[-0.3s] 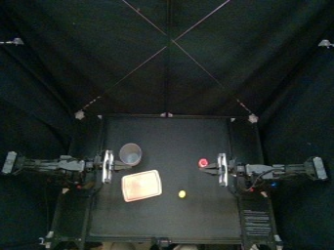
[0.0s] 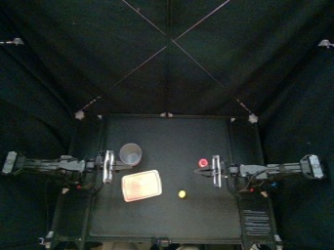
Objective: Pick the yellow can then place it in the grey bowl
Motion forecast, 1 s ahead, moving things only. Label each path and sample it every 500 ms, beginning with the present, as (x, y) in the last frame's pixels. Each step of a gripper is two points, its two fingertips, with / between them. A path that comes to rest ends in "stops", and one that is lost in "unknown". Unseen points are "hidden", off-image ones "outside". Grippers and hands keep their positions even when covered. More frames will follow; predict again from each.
right gripper: (194, 171)/(194, 172) (187, 185)/(188, 189) (178, 181)/(181, 197)

